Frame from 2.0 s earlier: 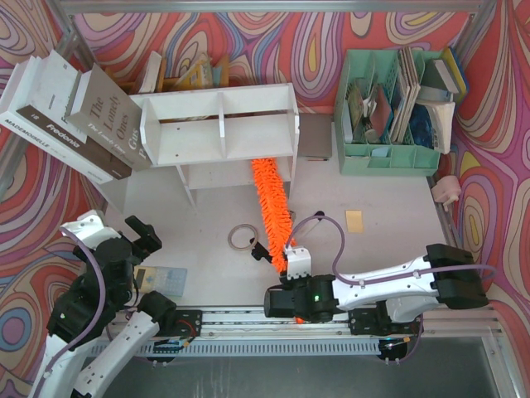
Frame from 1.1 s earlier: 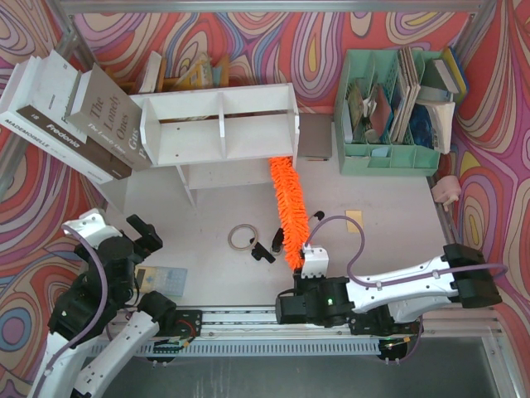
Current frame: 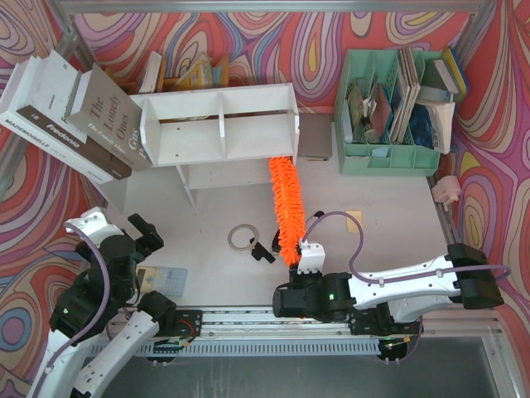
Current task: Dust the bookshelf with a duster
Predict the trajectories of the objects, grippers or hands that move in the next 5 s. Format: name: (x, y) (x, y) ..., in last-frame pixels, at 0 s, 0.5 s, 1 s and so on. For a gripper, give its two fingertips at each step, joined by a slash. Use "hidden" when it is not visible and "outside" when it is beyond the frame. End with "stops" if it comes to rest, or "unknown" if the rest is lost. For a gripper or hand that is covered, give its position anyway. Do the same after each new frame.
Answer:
orange duster: (289, 219) (276, 221) (245, 224) (238, 225) (233, 226) (232, 227) (239, 224) (233, 225) (229, 230) (229, 238) (228, 233)
robot's right gripper: (290, 288)/(298, 287) (284, 290)/(292, 288) (273, 293)/(281, 291) (270, 296)/(277, 293) (266, 296)/(273, 293) (263, 298)/(271, 294) (262, 300)/(269, 296) (264, 297)/(271, 294) (266, 303)/(273, 299) (273, 321)/(280, 316) (271, 310)/(278, 306)

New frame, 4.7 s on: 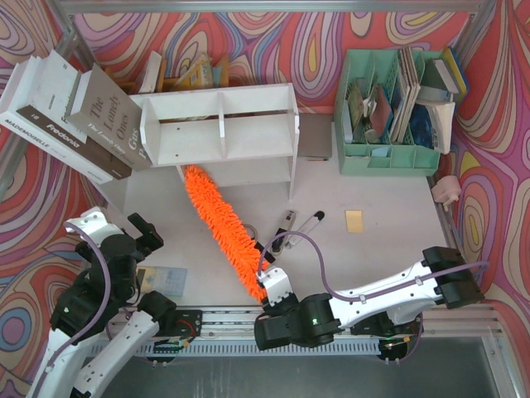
orange duster: (230, 240) (225, 227) (220, 213) (238, 209) (243, 209) (245, 210) (253, 209) (266, 208) (273, 208) (267, 206) (239, 211)
robot's right gripper: (275, 319)/(282, 314) (264, 299)/(271, 295) (245, 285)/(253, 281) (255, 278)/(263, 275) (268, 277)/(276, 274) (250, 282)/(258, 279) (286, 273)/(294, 273) (264, 278)/(272, 276) (288, 273)/(296, 272) (285, 273)/(293, 272) (259, 282)/(267, 280)

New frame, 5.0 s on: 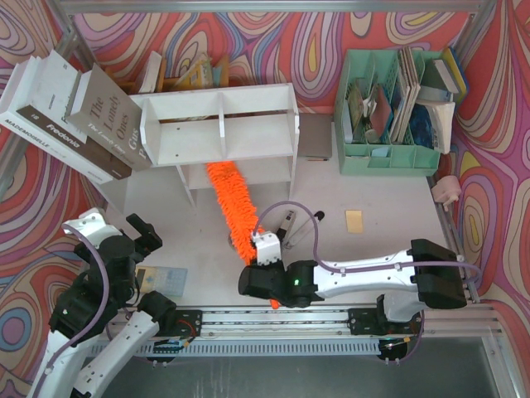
orange duster: (236, 212) (224, 228) (232, 242) (234, 236) (235, 242) (243, 239) (246, 241) (244, 244) (245, 251) (234, 251) (238, 253)
robot's right gripper: (258, 284)/(266, 281) (261, 303)/(268, 299) (277, 317)/(283, 313) (272, 307)/(279, 303) (281, 314)/(288, 309) (299, 308)/(306, 302) (314, 310)/(320, 304) (306, 309)/(312, 303) (302, 316)/(307, 310) (296, 319)/(302, 313) (290, 311)/(296, 305)

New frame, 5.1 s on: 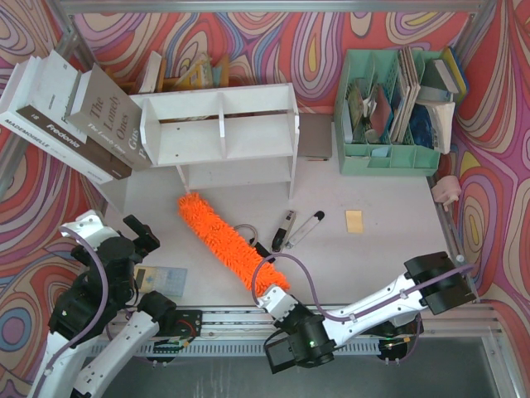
orange duster: (239, 254) (233, 248) (231, 239) (240, 245) (248, 260) (261, 244) (266, 237) (271, 230) (264, 227) (236, 233) (274, 226)
robot's right gripper: (296, 315)/(301, 309) (288, 313)/(293, 307) (295, 311)/(301, 305) (296, 316)/(302, 310) (303, 323)/(309, 317) (303, 313)/(310, 309) (272, 296)/(279, 292) (276, 290)/(283, 287) (291, 288)/(299, 286) (270, 293)/(277, 289) (287, 289)/(294, 287)

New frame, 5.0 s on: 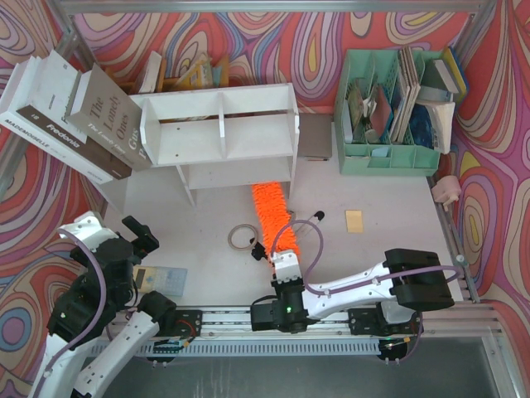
orange duster: (276, 226) (286, 220) (283, 213) (274, 219) (282, 218) (281, 218) (280, 222) (285, 216) (275, 222) (250, 228) (266, 226)
robot's right gripper: (288, 289)/(296, 287) (293, 284)/(301, 283) (290, 280)/(297, 279) (287, 287)/(295, 285) (290, 288)/(298, 287) (289, 289)/(297, 288) (289, 292)/(297, 290) (293, 288)/(300, 287) (288, 292)/(296, 290) (273, 297)/(280, 294) (283, 294)/(291, 291)

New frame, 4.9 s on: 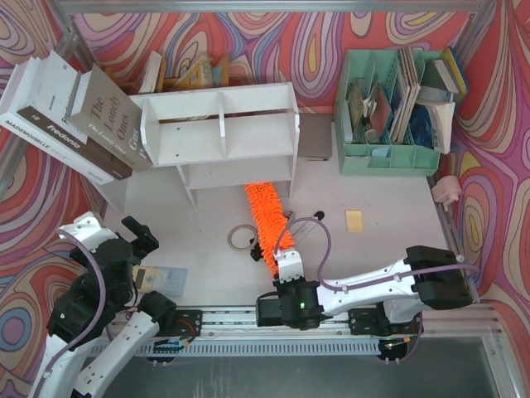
orange duster: (271, 225) (236, 235) (230, 230) (231, 235) (231, 236) (232, 236) (230, 234) (229, 233) (227, 231) (231, 232) (231, 235)
robot's right gripper: (286, 293)/(293, 291) (270, 300)/(277, 296) (266, 299)/(273, 295) (266, 302)/(273, 298) (266, 299)/(272, 295) (268, 301)/(275, 297) (266, 299)/(273, 294) (268, 298)/(275, 294) (263, 299)/(270, 294) stops

